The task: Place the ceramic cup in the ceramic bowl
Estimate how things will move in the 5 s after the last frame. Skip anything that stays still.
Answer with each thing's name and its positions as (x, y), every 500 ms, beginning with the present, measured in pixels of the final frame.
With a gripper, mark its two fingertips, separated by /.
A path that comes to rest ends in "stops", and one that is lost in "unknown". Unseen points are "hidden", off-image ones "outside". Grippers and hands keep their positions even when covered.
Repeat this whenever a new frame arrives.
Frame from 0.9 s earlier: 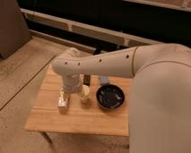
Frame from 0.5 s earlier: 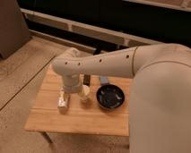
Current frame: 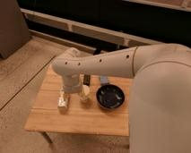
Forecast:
robot's right gripper: (67, 101)/(85, 99) (67, 101)/(85, 99) (67, 101)/(85, 99) (70, 93)/(88, 91) (74, 87)/(93, 85) (78, 87)/(96, 87) (87, 84)/(105, 85) (86, 83)/(103, 84) (82, 87)/(99, 87) (84, 89)/(100, 90) (84, 93)/(98, 93)

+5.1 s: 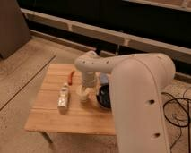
white ceramic cup: (84, 94) (83, 94) (85, 85) (93, 87) (104, 96) (116, 95) (118, 92) (111, 91) (110, 91) (106, 92) (107, 94)
robot's right gripper: (85, 95)/(96, 94) (89, 91)/(90, 91) (90, 83)/(91, 83) (98, 85)/(100, 85) (112, 100)/(114, 100) (127, 101)/(128, 101) (121, 94)/(123, 94) (116, 93)/(118, 94) (113, 93)/(115, 94) (105, 92)/(117, 97) (104, 92)/(120, 99)

